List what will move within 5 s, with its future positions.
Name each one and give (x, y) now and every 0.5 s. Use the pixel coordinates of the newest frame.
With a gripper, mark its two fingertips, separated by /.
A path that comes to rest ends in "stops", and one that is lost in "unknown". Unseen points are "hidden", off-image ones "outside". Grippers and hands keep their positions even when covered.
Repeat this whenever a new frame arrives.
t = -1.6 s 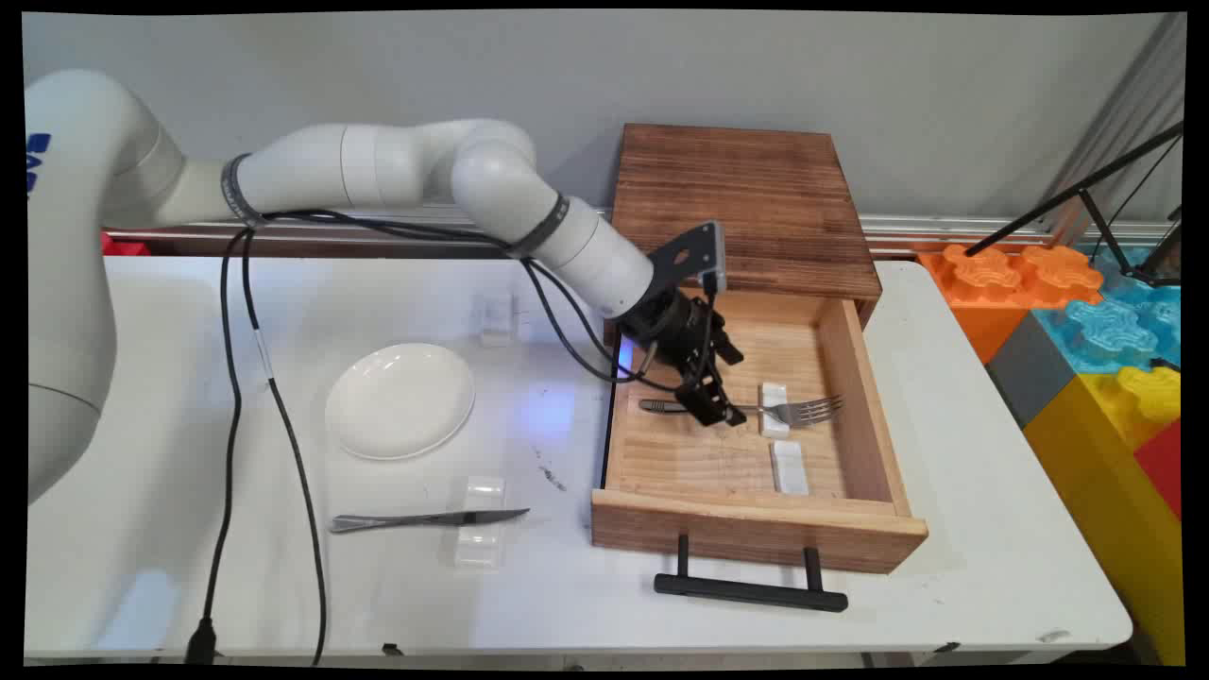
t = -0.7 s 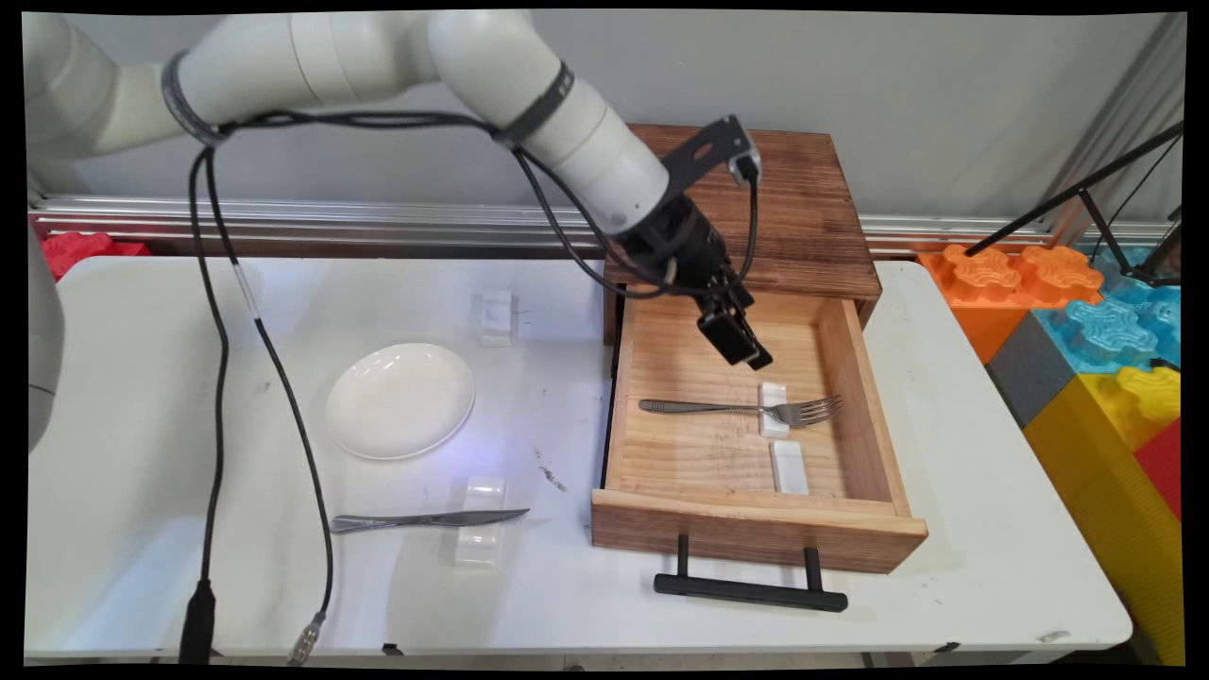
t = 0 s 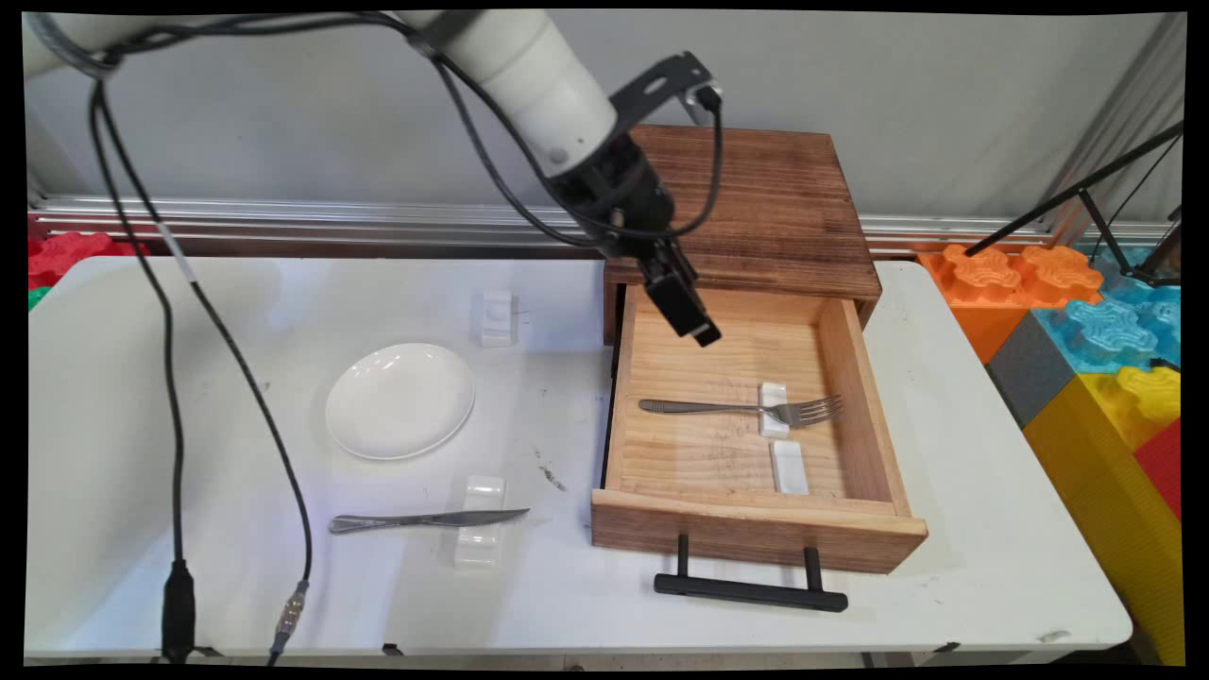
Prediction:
robot gripper: (710, 340)/(691, 280) (632, 352)/(620, 289) (554, 365)/(548, 299) (479, 400)/(481, 332) (436, 449)/(447, 377) (421, 481)/(434, 409) (411, 512)/(426, 438) (401, 541)/(418, 465) (406, 549)/(423, 473) (414, 544)/(428, 487) (421, 528)/(427, 512)

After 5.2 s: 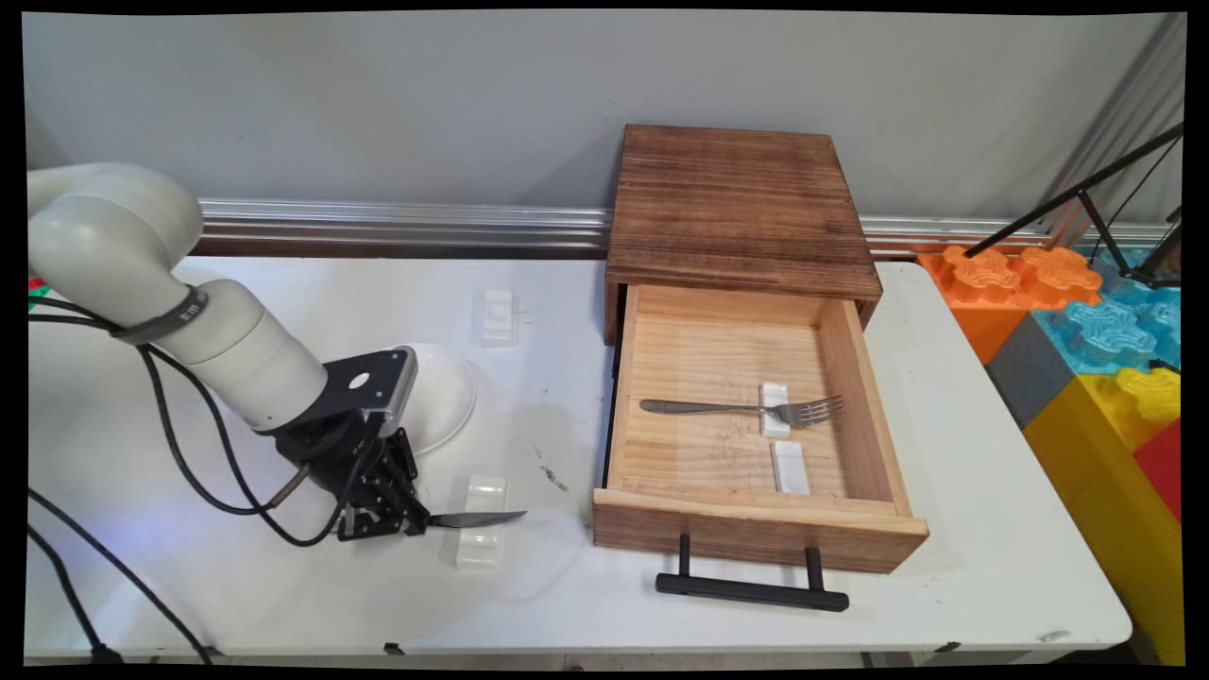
silver table knife: (427, 521) (425, 509) (429, 468) (459, 426) (525, 401) (605, 393) (670, 396) (707, 410) (743, 423) (755, 438) (751, 453)
robot gripper: (417, 529)/(423, 514) (414, 517)/(421, 502) (418, 477)/(425, 462) (447, 434)/(452, 420) (514, 410)/(517, 395) (594, 402)/(597, 388) (659, 406)/(661, 393) (697, 419)/(697, 406) (735, 433)/(734, 420) (747, 447)/(746, 434) (741, 461)/(741, 450)

